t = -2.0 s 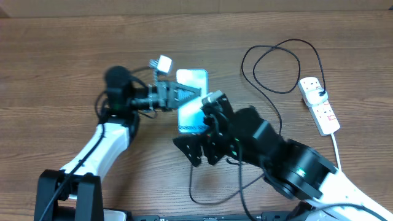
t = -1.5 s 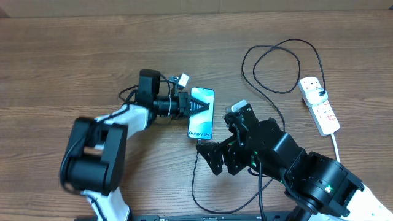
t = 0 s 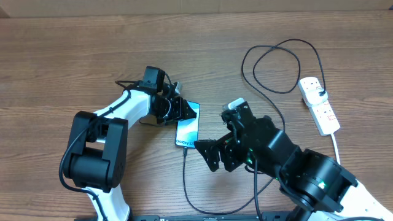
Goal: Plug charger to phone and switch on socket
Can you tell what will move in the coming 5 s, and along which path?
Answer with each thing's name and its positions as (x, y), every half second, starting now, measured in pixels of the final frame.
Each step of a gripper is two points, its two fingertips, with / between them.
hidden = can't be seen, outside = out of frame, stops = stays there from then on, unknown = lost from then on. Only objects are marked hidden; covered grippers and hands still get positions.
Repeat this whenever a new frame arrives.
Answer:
robot's left gripper: (181, 118)/(190, 115) (174, 116)/(190, 111) (156, 120)/(181, 113) (125, 106)/(157, 98) (80, 144)/(117, 128) (77, 150)/(115, 134) stops
robot's right gripper: (198, 143)/(228, 125) (192, 142)/(221, 125) (220, 128)/(223, 127) (317, 108)/(317, 108) (344, 105)/(344, 105) (333, 103)/(333, 103) (330, 103)/(330, 103) (328, 103)/(328, 103) (328, 102)/(328, 102) (325, 104)/(325, 104) (327, 111)/(327, 111)

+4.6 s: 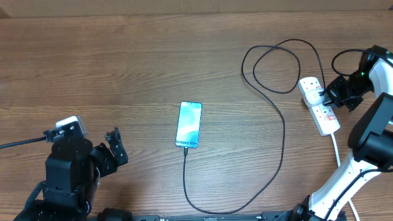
robot's left gripper: (77, 151)/(115, 134) (77, 151)/(115, 134) (76, 151)/(114, 134) (72, 155)/(110, 138) (47, 197)/(84, 178) outside/(82, 204) outside/(81, 211) stops
robot's right gripper: (325, 105)/(325, 105) (328, 113)/(328, 113) (385, 60)/(385, 60) outside outside (384, 133)/(385, 133) (380, 182)/(382, 182) outside outside outside outside

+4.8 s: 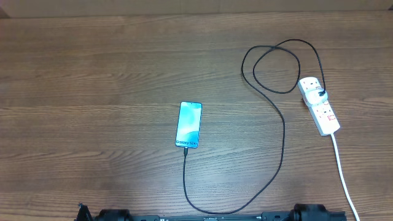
robot's right gripper: outside (325, 133)/(362, 120) (295, 113)/(323, 112) (288, 118)/(313, 121) (284, 122)/(309, 126) (285, 122)/(310, 126) (288, 121)/(314, 124) (287, 121)/(313, 124) stops

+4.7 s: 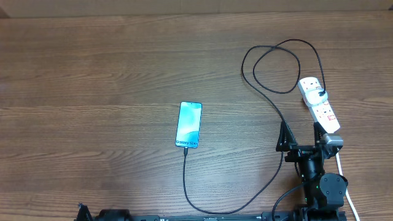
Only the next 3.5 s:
robot's left gripper: outside/(82, 211) outside/(81, 212) (57, 184)/(89, 164) (88, 137)/(117, 127) (94, 133)/(125, 126) (96, 132)/(129, 128) stops

